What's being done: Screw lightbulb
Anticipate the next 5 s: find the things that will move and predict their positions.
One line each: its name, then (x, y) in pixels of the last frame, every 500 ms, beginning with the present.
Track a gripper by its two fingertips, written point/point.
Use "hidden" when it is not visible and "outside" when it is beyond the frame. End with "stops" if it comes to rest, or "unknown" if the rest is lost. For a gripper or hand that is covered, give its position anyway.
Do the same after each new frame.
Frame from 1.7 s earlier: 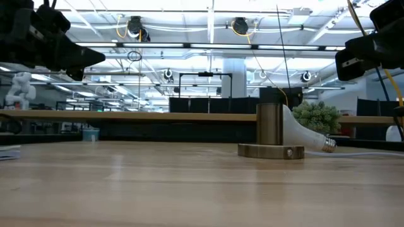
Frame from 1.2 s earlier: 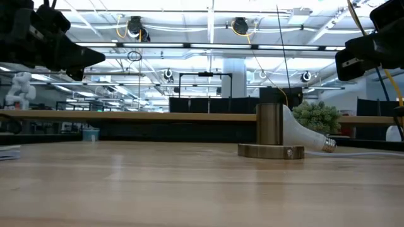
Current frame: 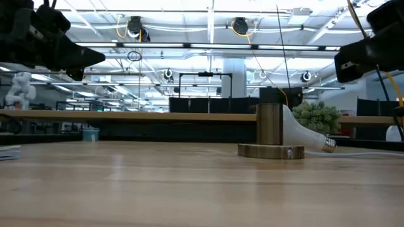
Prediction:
white lightbulb: (297, 131) (297, 131) (297, 131) (291, 131) (266, 131) (246, 83) (246, 45) (245, 37) (244, 28) (236, 23) (248, 33)
robot's left gripper: (105, 60)/(105, 60) (105, 60)/(105, 60) (105, 60)/(105, 60) (105, 60)/(105, 60) (105, 60)/(105, 60) (105, 60)/(105, 60) (105, 60)/(105, 60) (105, 60)/(105, 60) (105, 55)/(105, 55) (114, 35)/(114, 35) (150, 29)/(150, 29)
robot's right gripper: (338, 54)/(338, 54) (314, 46)/(312, 51) (303, 87)/(301, 90) (299, 134)/(297, 132) (268, 148)/(269, 148) (241, 100)/(245, 102) (260, 37)/(261, 44) (262, 33)/(265, 39) (245, 46)/(250, 52) (226, 42)/(233, 49) (240, 51)/(248, 56)

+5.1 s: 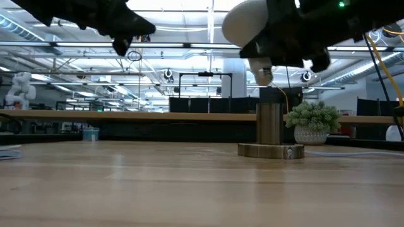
white lightbulb: (252, 36) (259, 40) (261, 46) (258, 53) (259, 56) (258, 57) (256, 57) (258, 59) (262, 58) (264, 49) (263, 50)
robot's left gripper: (157, 32)/(157, 32) (175, 60)/(175, 60) (192, 72)/(192, 72) (225, 78)/(225, 78) (237, 89)/(237, 89) (245, 77)/(245, 77) (247, 76)/(247, 76) (248, 74)/(248, 74) (248, 73)/(248, 73) (247, 78)/(247, 78) (250, 71)/(250, 71)
robot's right gripper: (245, 56)/(254, 61) (270, 66)/(277, 74) (247, 66)/(254, 72) (247, 71)/(254, 76) (248, 76)/(256, 80) (247, 76)/(254, 80) (246, 77)/(253, 82) (245, 78)/(252, 82) (244, 77)/(254, 82) (255, 75)/(263, 80) (245, 67)/(253, 74)

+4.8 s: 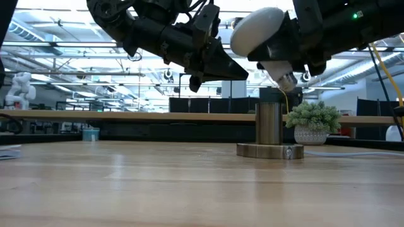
white lightbulb: (264, 45) (261, 57) (265, 61) (267, 63) (265, 62) (267, 61) (271, 61) (267, 63) (265, 64) (274, 59) (279, 54)
brass lamp base with socket: (270, 134) (270, 134) (270, 134) (272, 134) (274, 134) (277, 134) (278, 134) (279, 134) (282, 134) stops
robot's left gripper: (247, 77)/(247, 77) (250, 73)/(250, 73) (249, 75)/(249, 75) (250, 77)/(250, 77) (251, 87)/(251, 87) (253, 84)/(253, 84) (256, 79)/(256, 79) (253, 83)/(253, 83) (252, 86)/(252, 86) (258, 73)/(258, 73) (259, 69)/(259, 69)
robot's right gripper: (249, 58)/(257, 65) (243, 73)/(250, 80) (246, 76)/(254, 84) (252, 82)/(258, 89) (255, 82)/(261, 90) (257, 76)/(262, 83) (262, 83)/(266, 89) (261, 82)/(267, 89) (261, 82)/(267, 89) (264, 81)/(269, 88) (269, 71)/(273, 79)

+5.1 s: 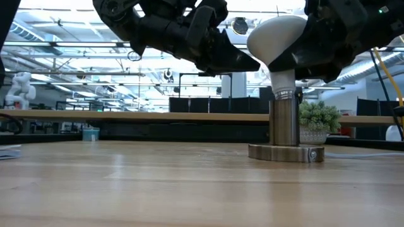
white lightbulb: (280, 53) (283, 59) (283, 60) (283, 60) (283, 60) (283, 60) (283, 60) (282, 61) (282, 61) (279, 62) (268, 78)
robot's left gripper: (259, 68)/(259, 68) (259, 67)/(259, 67) (259, 67)/(259, 67) (258, 68)/(258, 68) (258, 68)/(258, 68) (258, 69)/(258, 69) (259, 68)/(259, 68) (258, 69)/(258, 69) (258, 69)/(258, 69) (257, 71)/(257, 71) (252, 82)/(252, 82)
robot's right gripper: (271, 69)/(274, 78) (274, 79)/(277, 86) (275, 81)/(279, 91) (279, 80)/(281, 91) (288, 74)/(289, 87) (318, 77)/(316, 92) (317, 99)/(317, 100) (291, 89)/(292, 89) (287, 83)/(287, 83) (287, 79)/(287, 79) (287, 78)/(287, 78)

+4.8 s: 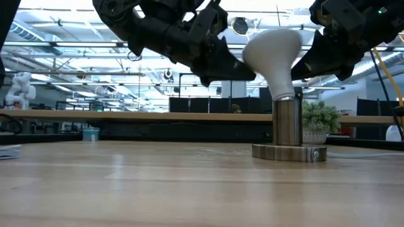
white lightbulb: (276, 64) (256, 100) (239, 129) (239, 129) (239, 129) (239, 129) (240, 129) (242, 123) (250, 93) (258, 63) (264, 4)
brass lamp base with socket: (288, 134) (289, 134) (290, 134) (290, 134) (290, 134) (290, 134) (291, 134) (292, 134) (298, 134) (304, 134) (304, 134)
robot's left gripper: (254, 79)/(254, 79) (262, 67)/(262, 67) (249, 86)/(249, 86) (203, 78)/(203, 78) (196, 84)/(196, 83) (207, 90)/(206, 90) (215, 118)/(212, 116) (223, 134)/(220, 134) (224, 144)/(225, 145) (240, 85)/(242, 82) (252, 31)/(254, 24)
robot's right gripper: (288, 78)/(288, 78) (287, 77)/(287, 77) (289, 80)/(289, 80) (291, 82)/(291, 82) (291, 82)/(291, 82) (292, 83)/(292, 83) (292, 83)/(292, 83) (292, 82)/(292, 82) (292, 82)/(292, 82) (293, 84)/(293, 84) (322, 71)/(322, 71)

